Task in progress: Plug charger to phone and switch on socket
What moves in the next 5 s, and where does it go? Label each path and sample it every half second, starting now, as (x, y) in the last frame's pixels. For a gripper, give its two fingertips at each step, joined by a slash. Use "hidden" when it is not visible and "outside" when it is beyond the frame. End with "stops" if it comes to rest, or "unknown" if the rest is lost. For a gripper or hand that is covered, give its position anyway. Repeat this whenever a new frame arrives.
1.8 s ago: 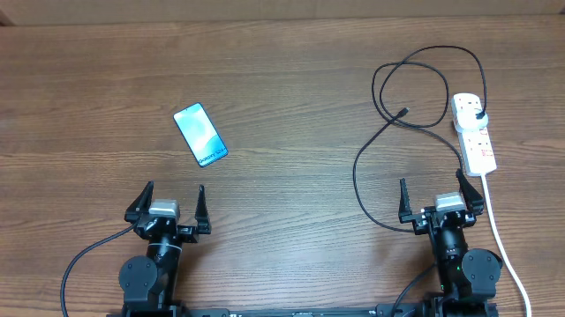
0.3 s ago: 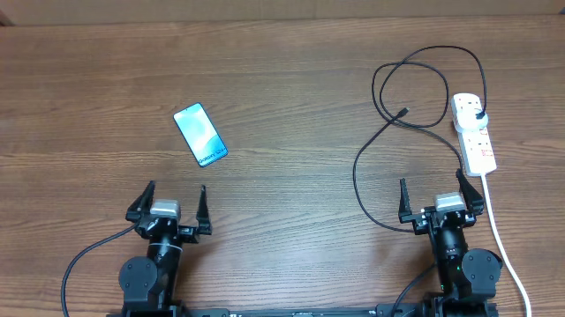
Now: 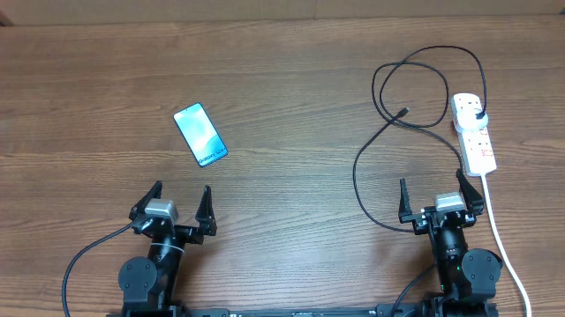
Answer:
robot's left gripper: (161, 183)/(207, 187) (169, 183)/(213, 190) (170, 185)/(214, 192) (151, 186)/(200, 188) (134, 163)/(185, 158) (164, 133)/(209, 125) (189, 154)/(227, 142) (163, 139)/(204, 121) (166, 133)/(206, 111) (181, 143)/(214, 118) (189, 152)/(220, 127)

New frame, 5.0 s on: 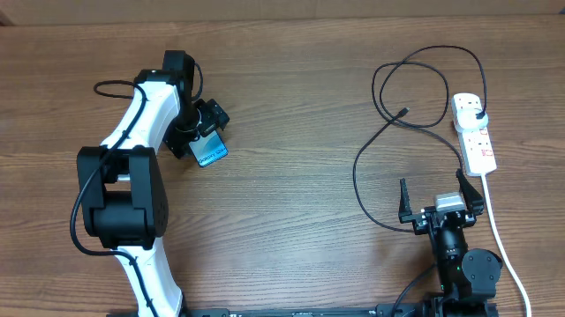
blue-screen smartphone: (200, 135) (200, 135) (200, 135) (203, 139) (206, 144) (210, 149) (220, 153) (228, 156) stops
robot's left gripper: (189, 152)/(220, 127) (182, 148)/(214, 125) (181, 145)/(214, 125) (183, 144)/(215, 124) (184, 146)/(212, 130) (199, 156)/(227, 143) (213, 161)/(243, 149) (212, 162)/(246, 144) (211, 165)/(245, 148) (210, 165)/(246, 150) (211, 168)/(246, 153)

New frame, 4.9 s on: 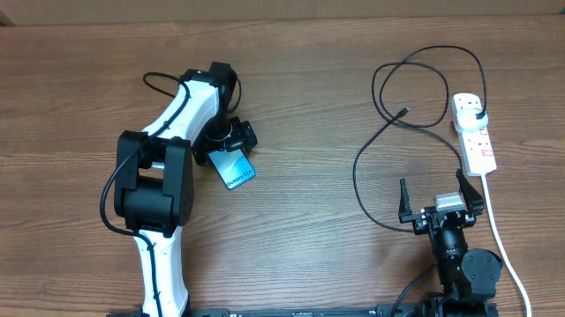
robot's left gripper: (210, 167)/(246, 152) (214, 172)/(247, 152) (212, 169)/(245, 150) (215, 168)/(245, 151) (219, 166)/(244, 151) (219, 166)/(244, 151) (216, 166)/(242, 153) (210, 170)/(237, 159) (209, 171)/(236, 160) (210, 166)/(238, 158) (217, 153)/(245, 147)

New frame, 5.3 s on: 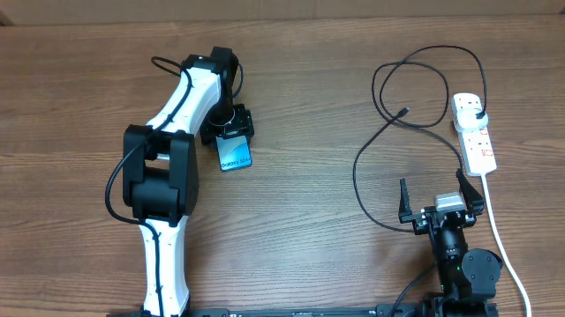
blue-screen smartphone: (232, 141) (234, 138) (234, 141) (234, 144) (235, 150) (235, 161) (237, 164) (254, 166) (265, 162) (275, 158) (278, 153)
robot's left gripper: (220, 145)/(247, 139) (219, 145)/(249, 140) (216, 139)/(253, 133) (219, 140)/(248, 136) (219, 156)/(248, 151) (223, 160)/(251, 153) (222, 161)/(252, 154) (245, 169)/(273, 156) (261, 166)/(286, 148) (264, 161)/(287, 141) (266, 156)/(286, 133)
robot's right gripper: (405, 180)/(456, 170) (405, 180)/(456, 170) (405, 180)/(456, 170) (405, 180)/(456, 170) (405, 180)/(456, 170) (405, 180)/(456, 170) (405, 180)/(456, 170) (405, 180)/(456, 170) (405, 180)/(456, 170) (387, 186)/(413, 180) (383, 187)/(401, 191)

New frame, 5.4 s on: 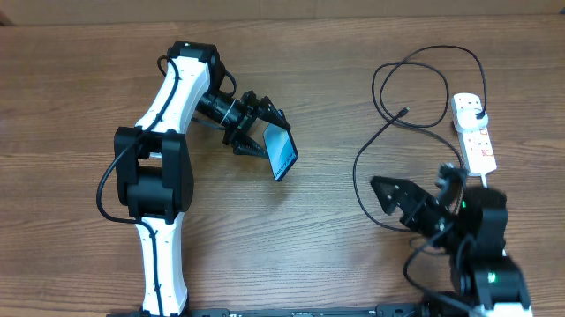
blue-screen smartphone: (280, 149) (283, 144) (283, 144) (283, 144) (283, 144) (283, 144) (295, 136) (349, 130) (338, 130) (308, 133) (274, 147)
robot's left gripper: (271, 152)/(289, 128) (275, 148)/(291, 122) (276, 148)/(291, 122) (276, 147)/(292, 121) (276, 147)/(292, 121) (276, 147)/(291, 121) (274, 145)/(292, 111) (238, 122)/(254, 92) (168, 185)/(212, 175) (228, 163)/(228, 140) (272, 178)/(263, 140)
robot's right gripper: (372, 180)/(396, 193) (320, 182)/(347, 178) (292, 173)/(329, 166) (279, 151)/(311, 149) (274, 148)/(295, 146) (277, 146)/(288, 145) (295, 145)/(296, 145) (367, 142)/(367, 142) (346, 136)/(346, 136) (327, 139)/(327, 139) (282, 152)/(282, 152)

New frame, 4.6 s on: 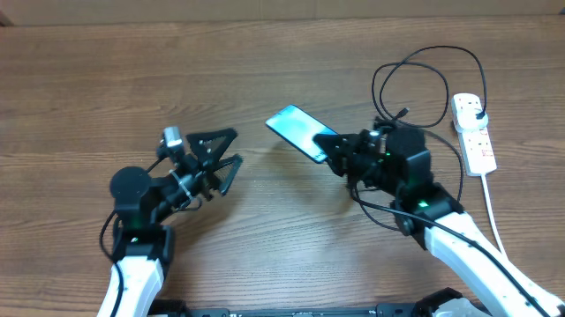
blue-screen smartphone: (302, 134) (267, 151) (267, 159) (267, 163) (267, 163) (278, 188) (263, 154) (268, 117) (289, 123) stops
black charger cable: (418, 125) (418, 125) (418, 125) (418, 125) (418, 125) (418, 125) (418, 125) (418, 125) (418, 126) (418, 130) (421, 140)
robot's left gripper: (240, 158)/(234, 132) (272, 178)/(263, 140) (268, 165)/(264, 150) (268, 164)/(266, 157) (270, 161)/(270, 159) (276, 193)/(275, 192) (252, 160)/(252, 160) (272, 105)/(272, 105) (288, 120)/(288, 120) stops
robot's right gripper: (315, 139)/(315, 139) (279, 157)/(279, 157) (278, 166)/(279, 167) (281, 166)/(281, 166) (282, 165)/(282, 165) (280, 162)/(301, 186) (325, 146)/(353, 163) (387, 110)/(412, 132) (376, 120)/(394, 135) (370, 141)/(371, 141) (364, 147)/(387, 156)

